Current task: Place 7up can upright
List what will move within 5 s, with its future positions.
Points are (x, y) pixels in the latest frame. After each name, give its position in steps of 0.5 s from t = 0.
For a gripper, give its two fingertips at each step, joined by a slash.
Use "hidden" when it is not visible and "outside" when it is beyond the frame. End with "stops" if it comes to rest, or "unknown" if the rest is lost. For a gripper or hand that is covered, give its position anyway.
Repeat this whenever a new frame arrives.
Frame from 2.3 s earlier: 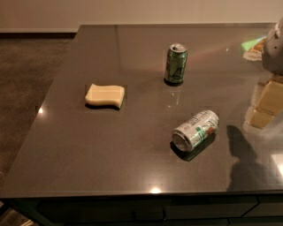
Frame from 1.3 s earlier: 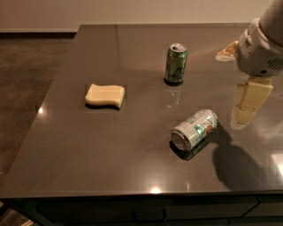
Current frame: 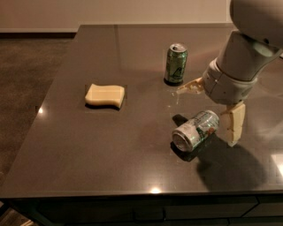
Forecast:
silver and green 7up can: (195, 130) (195, 130) (195, 130) (195, 130) (194, 125) (193, 106) (193, 89) (195, 87) (198, 84) (200, 81) (202, 75)
robot gripper with beige fingers: (177, 92)/(231, 145) (171, 99)/(231, 146) (168, 105)/(231, 149) (179, 115)/(213, 143) (183, 115)/(207, 137) (183, 95)/(206, 116) (181, 79)/(205, 98) (182, 77)/(207, 95) (183, 76)/(209, 91) (184, 73)/(211, 86) (186, 68)/(212, 79)

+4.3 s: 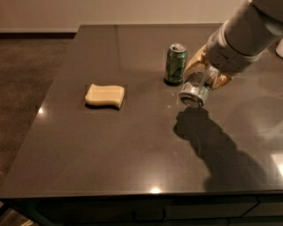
silver and green 7up can: (200, 83) (202, 77) (206, 71) (208, 70) (210, 71) (211, 75) (215, 85) (218, 93) (218, 99) (216, 102) (215, 105)
robot gripper with beige fingers: (184, 75)/(211, 89) (186, 70)/(212, 81) (190, 64)/(212, 73) (192, 64)/(213, 70) (193, 65)/(214, 68) (195, 70)/(215, 71) (199, 79)/(218, 77) (203, 89)/(222, 84) (203, 99)/(222, 89) (203, 105)/(220, 93) (202, 107)/(220, 95)

